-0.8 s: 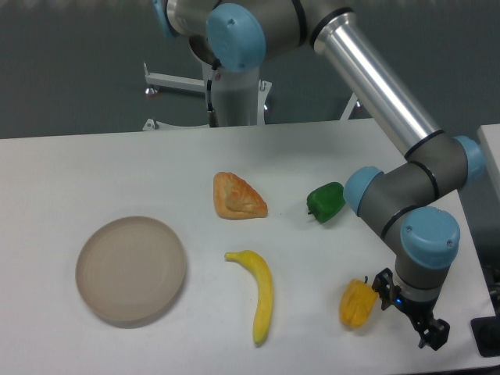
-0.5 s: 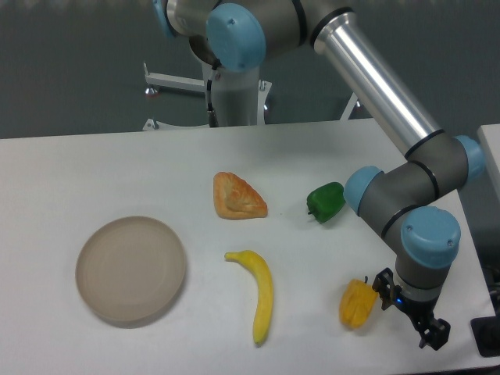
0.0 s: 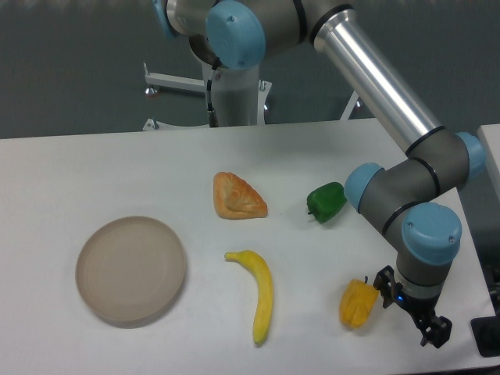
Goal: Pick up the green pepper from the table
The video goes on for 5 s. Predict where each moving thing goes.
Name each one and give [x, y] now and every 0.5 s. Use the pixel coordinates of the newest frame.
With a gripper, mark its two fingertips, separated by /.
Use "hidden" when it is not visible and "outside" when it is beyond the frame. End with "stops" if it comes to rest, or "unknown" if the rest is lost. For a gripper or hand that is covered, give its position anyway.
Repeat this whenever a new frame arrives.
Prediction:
gripper: [426, 342]/[390, 307] [423, 320]/[388, 286] [423, 259]/[389, 227] [407, 202]/[373, 176] [384, 202]/[350, 178] [374, 201]/[341, 177] [365, 204]/[333, 179] [357, 204]/[325, 178] [349, 204]/[319, 178] [343, 204]/[313, 178] [338, 209]/[315, 189]

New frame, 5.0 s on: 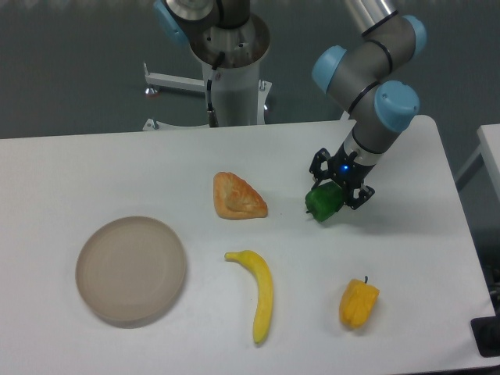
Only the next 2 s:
green bell pepper: [325, 201] [341, 209] [364, 224] [386, 239] [389, 241]
gripper: [338, 209]/[315, 189] [338, 207]/[327, 197] [375, 230]/[362, 220] [396, 243]/[382, 233] [400, 245]/[385, 235]

